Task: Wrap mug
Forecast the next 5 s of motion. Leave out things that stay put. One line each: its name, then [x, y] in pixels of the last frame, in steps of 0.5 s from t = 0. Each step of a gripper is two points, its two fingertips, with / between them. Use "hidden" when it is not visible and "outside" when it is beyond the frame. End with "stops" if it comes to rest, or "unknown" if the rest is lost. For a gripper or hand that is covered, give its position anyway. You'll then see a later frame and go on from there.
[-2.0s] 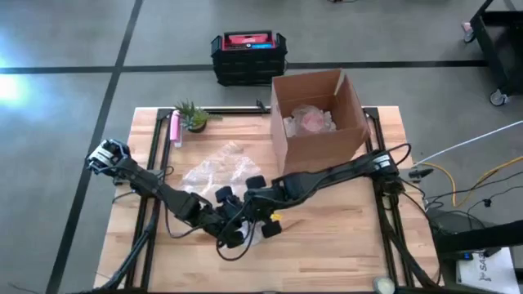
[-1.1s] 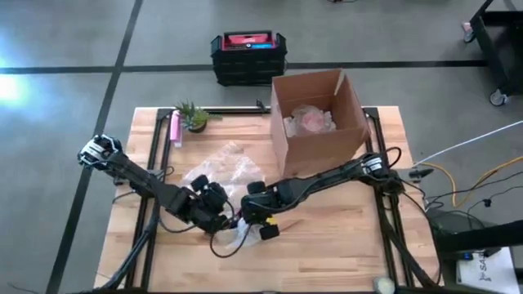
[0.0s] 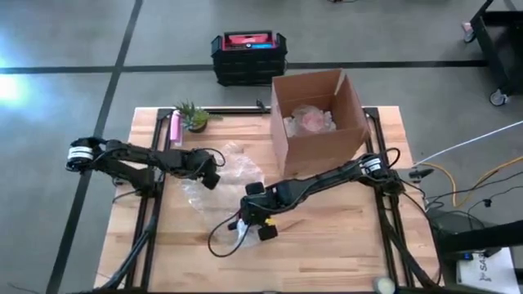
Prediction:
clear bubble wrap sheet: [226, 191] [236, 199] [244, 207] [245, 214] [245, 218] stops
left gripper: [204, 182]/[201, 185] [224, 201]/[221, 204] [240, 217]/[238, 220] [243, 221]/[242, 224] [245, 224]/[244, 226] [246, 224]/[244, 226] [245, 225]/[244, 227] [245, 225]/[244, 227] [245, 225]/[244, 228] [244, 220]/[239, 229] [242, 219]/[237, 230]
right gripper: [239, 224]/[241, 227] [240, 224]/[242, 227] [241, 224]/[243, 228] [244, 223]/[246, 226] [248, 220]/[250, 225] [253, 210]/[256, 219] [257, 190]/[259, 203] [254, 207]/[257, 213] [247, 226]/[248, 229] stops

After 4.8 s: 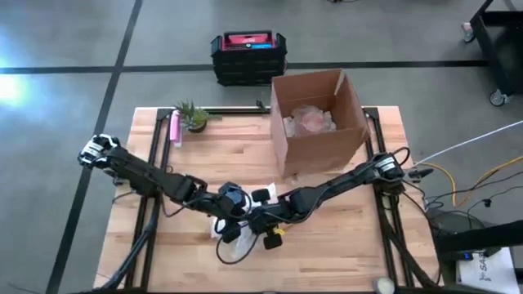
left gripper: [243, 217]/[237, 229] [241, 221]/[237, 231] [239, 225]/[236, 232] [240, 228]/[238, 232] [249, 226]/[248, 229] [249, 226]/[248, 229] [239, 220]/[234, 232] [244, 221]/[241, 228] [248, 222]/[247, 226] stops

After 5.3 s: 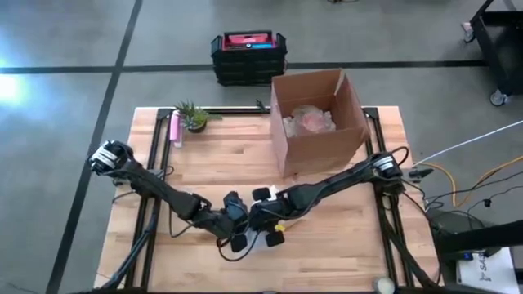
clear bubble wrap sheet: [258, 220] [261, 220] [259, 223] [257, 228] [256, 229] [255, 230] [259, 231] [261, 233] [261, 233] [259, 234] [257, 236]
left gripper: [251, 226]/[249, 229] [252, 226]/[250, 229] [252, 226]/[250, 229] [253, 225]/[251, 229] [254, 222]/[251, 229] [253, 219]/[249, 229] [257, 225]/[256, 228] [257, 225]/[255, 228] [257, 225]/[256, 228] [251, 229]/[248, 235] [243, 234]/[240, 244]
right gripper: [248, 225]/[249, 229] [268, 206]/[272, 218] [264, 217]/[267, 226] [254, 227]/[255, 231] [251, 229]/[253, 232] [250, 230]/[252, 234] [254, 228]/[256, 232] [268, 211]/[271, 223] [260, 227]/[261, 232] [259, 231]/[260, 234] [259, 232]/[260, 235]

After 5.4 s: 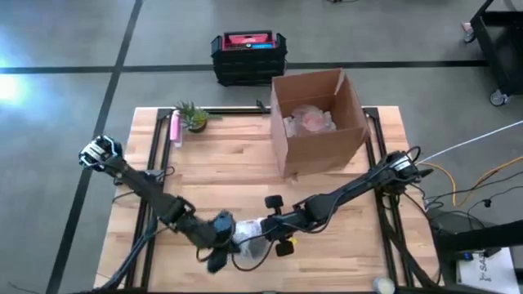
clear bubble wrap sheet: [256, 237] [256, 235] [263, 220] [265, 218] [267, 217] stops
mug: [257, 237] [257, 235] [263, 223] [265, 221] [267, 220] stops
left gripper: [238, 238]/[233, 251] [256, 237]/[251, 248] [266, 219]/[261, 230] [265, 215]/[261, 228] [267, 212]/[265, 224] [265, 216]/[263, 223] stops
right gripper: [259, 233]/[261, 236] [260, 231]/[261, 234] [263, 226]/[265, 229] [264, 226]/[265, 229] [265, 226]/[266, 229] [262, 221]/[264, 229] [261, 218]/[264, 229] [262, 218]/[265, 229] [263, 219]/[266, 229] [260, 220]/[263, 229] [260, 214]/[263, 225]

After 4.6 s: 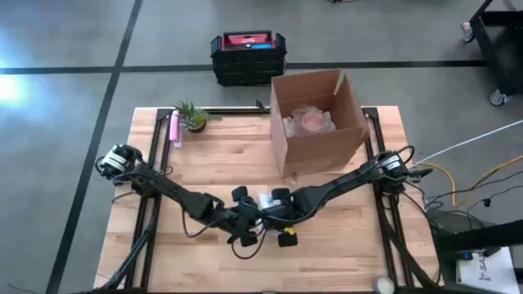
right gripper: [259, 220]/[261, 229] [261, 212]/[264, 224] [257, 218]/[260, 225] [264, 212]/[267, 223] [264, 216]/[267, 227] [259, 218]/[261, 224] [265, 207]/[268, 219] [253, 216]/[256, 224] [256, 207]/[260, 221] [256, 212]/[262, 229] [254, 212]/[261, 228]

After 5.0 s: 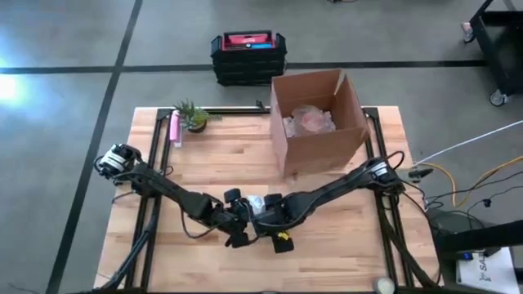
clear bubble wrap sheet: [262, 215] [266, 205] [286, 159] [314, 88] [307, 104] [300, 119] [301, 120] stops
mug: [263, 217] [267, 208] [286, 163] [313, 91] hidden hidden hidden [300, 124] stops
left gripper: [255, 218]/[253, 221] [254, 216]/[252, 224] [254, 216]/[252, 223] [256, 217]/[254, 221] [256, 217]/[254, 222] [256, 218]/[254, 222] [254, 212]/[253, 215] [252, 206]/[251, 209] [245, 192]/[245, 195] [235, 176]/[235, 179] [232, 169]/[232, 171]
right gripper: [254, 212]/[261, 228] [259, 203]/[265, 219] [282, 158]/[286, 175] [312, 88]/[306, 105] [304, 101]/[299, 116] [297, 114]/[292, 127] [305, 119]/[301, 133] [312, 125]/[311, 139] [310, 159]/[312, 172] [305, 180]/[306, 185] [318, 174]/[318, 176]

